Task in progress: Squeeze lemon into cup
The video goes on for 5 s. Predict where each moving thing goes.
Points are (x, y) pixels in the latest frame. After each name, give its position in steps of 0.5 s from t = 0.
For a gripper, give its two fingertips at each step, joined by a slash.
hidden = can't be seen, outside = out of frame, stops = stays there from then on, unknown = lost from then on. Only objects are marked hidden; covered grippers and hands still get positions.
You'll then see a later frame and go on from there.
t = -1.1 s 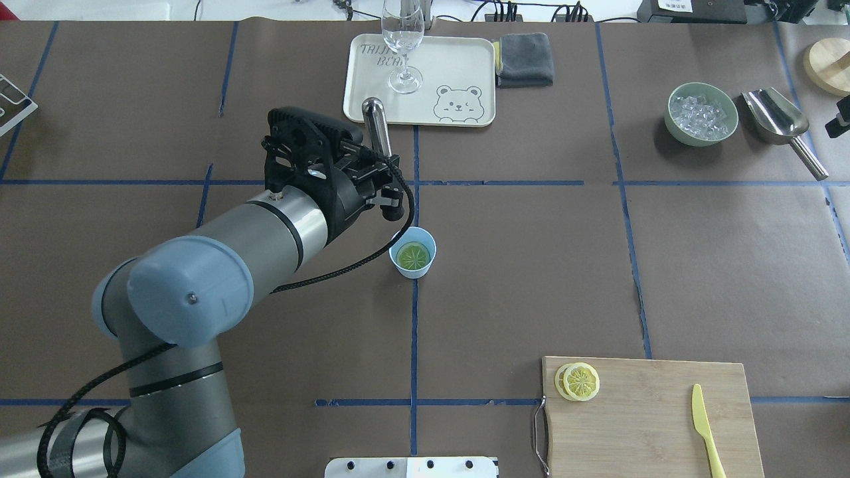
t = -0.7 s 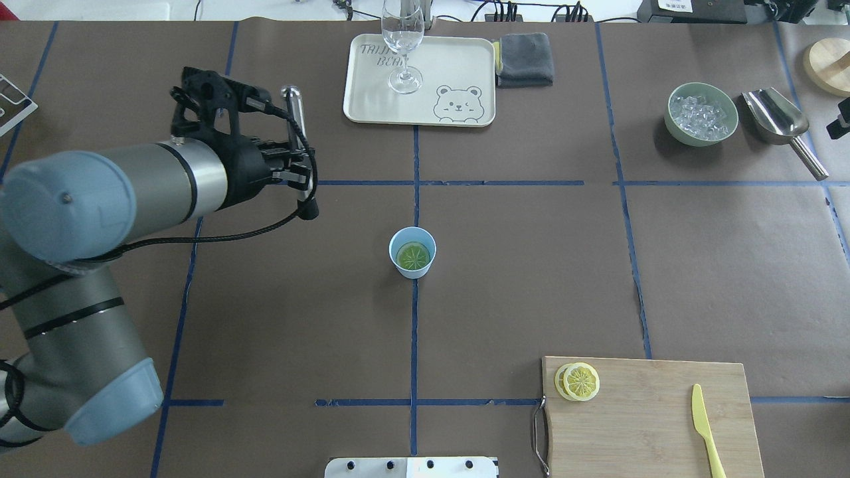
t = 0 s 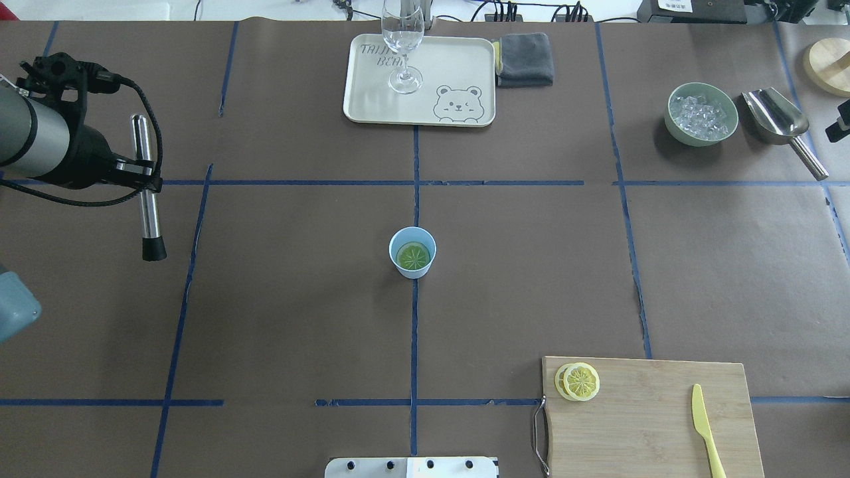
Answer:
steel muddler with black tip: (146, 189) (113, 227) (99, 255) (106, 267) (120, 269) (127, 270) stops
robot's left gripper: (146, 183)/(164, 186) (99, 226)/(119, 227) (89, 247)/(108, 248) (97, 267)/(114, 268) (108, 262)/(125, 263) (94, 251)/(141, 254) (56, 189)/(113, 192) outside outside outside outside
robot's right gripper: (832, 137)/outside (832, 137)/outside (830, 134)/outside (829, 132)/outside (829, 132)/outside (829, 132)/outside (829, 129)/outside (835, 136)/outside outside outside outside

